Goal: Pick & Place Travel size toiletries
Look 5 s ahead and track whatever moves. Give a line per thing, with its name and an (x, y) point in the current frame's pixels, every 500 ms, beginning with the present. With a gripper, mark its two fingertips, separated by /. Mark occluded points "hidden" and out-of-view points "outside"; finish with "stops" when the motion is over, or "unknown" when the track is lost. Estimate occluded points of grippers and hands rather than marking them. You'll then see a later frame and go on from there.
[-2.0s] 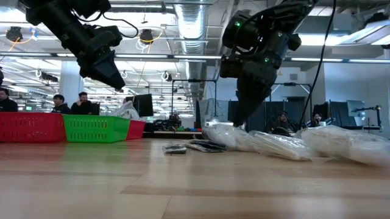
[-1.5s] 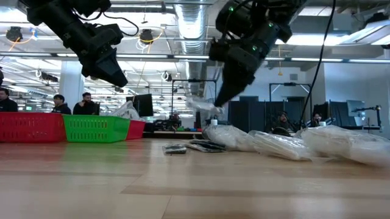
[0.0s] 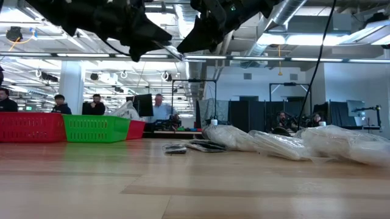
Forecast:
small clear-wrapped toiletry packet: (168, 50) (168, 51) (167, 57) (138, 70) (92, 89) (72, 91) (55, 100) hidden hidden hidden hidden
robot's left gripper: (172, 44)/(172, 38) (172, 45)/(172, 44) (168, 53)/(168, 52) (140, 64)/(140, 64) (93, 84)/(94, 84) (79, 85)/(80, 85) (56, 94)/(57, 94) (53, 96)/(55, 96) (55, 95)/(60, 96) (80, 90)/(85, 90) (114, 73)/(118, 71)
robot's right gripper: (178, 52)/(178, 52) (179, 53)/(179, 53) (179, 52)/(179, 54) (189, 63)/(189, 67) (191, 66)/(191, 69) (191, 67)/(191, 70) (191, 67)/(192, 70) (195, 70)/(195, 73) (200, 81)/(200, 83) (202, 96)/(205, 98) (200, 108)/(208, 112)

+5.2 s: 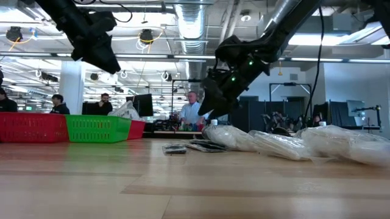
robot's right gripper: (198, 115)/(207, 119) (199, 116)/(208, 120) (205, 122)/(216, 124) (203, 122)/(215, 124) (203, 122)/(215, 124) (203, 122)/(215, 124) (204, 125)/(217, 126) (205, 129)/(219, 131) (203, 141)/(217, 141) (207, 141)/(216, 141) (207, 142)/(215, 142)

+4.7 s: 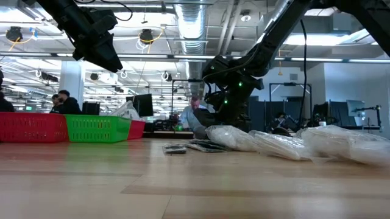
grey rounded toiletry container: (206, 134) (204, 133) (194, 93) (183, 54) (178, 30) (179, 20) (180, 20) (179, 20) (179, 20) (180, 21) (161, 32)
robot's left gripper: (117, 71)/(121, 69) (117, 71)/(121, 69) (122, 68)/(126, 65) (147, 35)/(149, 28) (159, 27)/(161, 19) (169, 20)/(170, 11) (170, 18)/(171, 10) (172, 30)/(176, 19) (183, 26)/(188, 14) (184, 24)/(188, 14) (180, 28)/(185, 20)
robot's right gripper: (208, 142)/(216, 141) (206, 140)/(214, 139) (197, 103)/(204, 104) (183, 54)/(189, 58) (174, 32)/(179, 38) (174, 32)/(179, 38) (175, 33)/(180, 39) (174, 33)/(180, 39) (174, 33)/(180, 39) (175, 34)/(180, 40) (180, 50)/(190, 57)

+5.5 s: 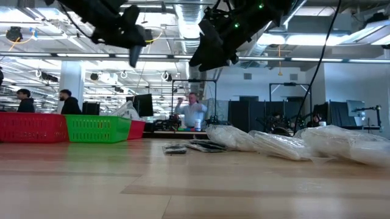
grey rounded toiletry container: (136, 47) (109, 68) (98, 91) (91, 107) hidden hidden hidden hidden hidden hidden hidden
robot's left gripper: (136, 48)/(144, 46) (106, 69)/(117, 70) (96, 91)/(107, 94) (89, 101)/(101, 106) (89, 101)/(101, 106) (92, 99)/(103, 105) (99, 86)/(110, 89) (94, 89)/(105, 92) (95, 89)/(106, 92) stops
robot's right gripper: (189, 66)/(198, 70) (191, 67)/(198, 71) (192, 68)/(198, 71) (192, 69)/(198, 71) (193, 69)/(198, 72) (210, 87)/(214, 88) (276, 105)/(278, 102) (314, 96)/(320, 93) (325, 109)/(332, 110) (318, 122)/(337, 121) (321, 150)/(343, 145)

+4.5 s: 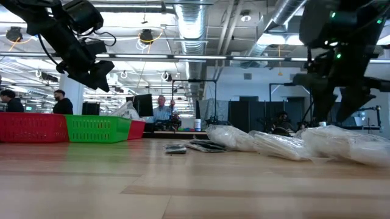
dark grey toiletry container: hidden hidden hidden hidden (288, 120) (227, 85) (196, 57) (189, 46) (186, 41) stops
robot's left gripper: (97, 88)/(107, 91) (97, 88)/(108, 90) (97, 88)/(108, 90) (98, 87)/(109, 90) (110, 84)/(119, 83) (128, 62)/(133, 54) (144, 44)/(145, 32) (160, 39)/(159, 26) (168, 31)/(165, 16) (182, 35)/(180, 21) (189, 35)/(187, 23)
robot's right gripper: (318, 122)/(337, 121) (321, 150)/(343, 145) (323, 152)/(344, 146) (328, 146)/(343, 140) (278, 130)/(289, 126) (206, 84)/(215, 87) (181, 50)/(188, 59) (175, 37)/(181, 47) stops

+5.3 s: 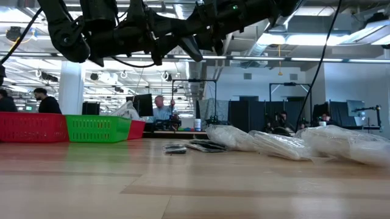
dark grey toiletry container: (186, 41) (187, 39) (183, 39) (159, 56) (135, 73) (114, 89) (95, 99) (93, 99) (93, 107) hidden hidden
robot's left gripper: (189, 34)/(187, 22) (189, 33)/(187, 21) (187, 35)/(185, 24) (166, 47)/(169, 39) (134, 67)/(142, 65) (114, 81)/(123, 82) (95, 86)/(105, 89) (93, 87)/(104, 91) (93, 87)/(104, 91) (94, 88)/(105, 91) (108, 90)/(116, 91)
robot's right gripper: (174, 36)/(179, 46) (172, 32)/(181, 49) (182, 53)/(189, 66) (195, 73)/(202, 82) (196, 73)/(203, 82) (196, 73)/(202, 82) (196, 73)/(202, 82) (195, 72)/(202, 82) (195, 72)/(202, 82) (199, 76)/(206, 85) (222, 102)/(231, 107)

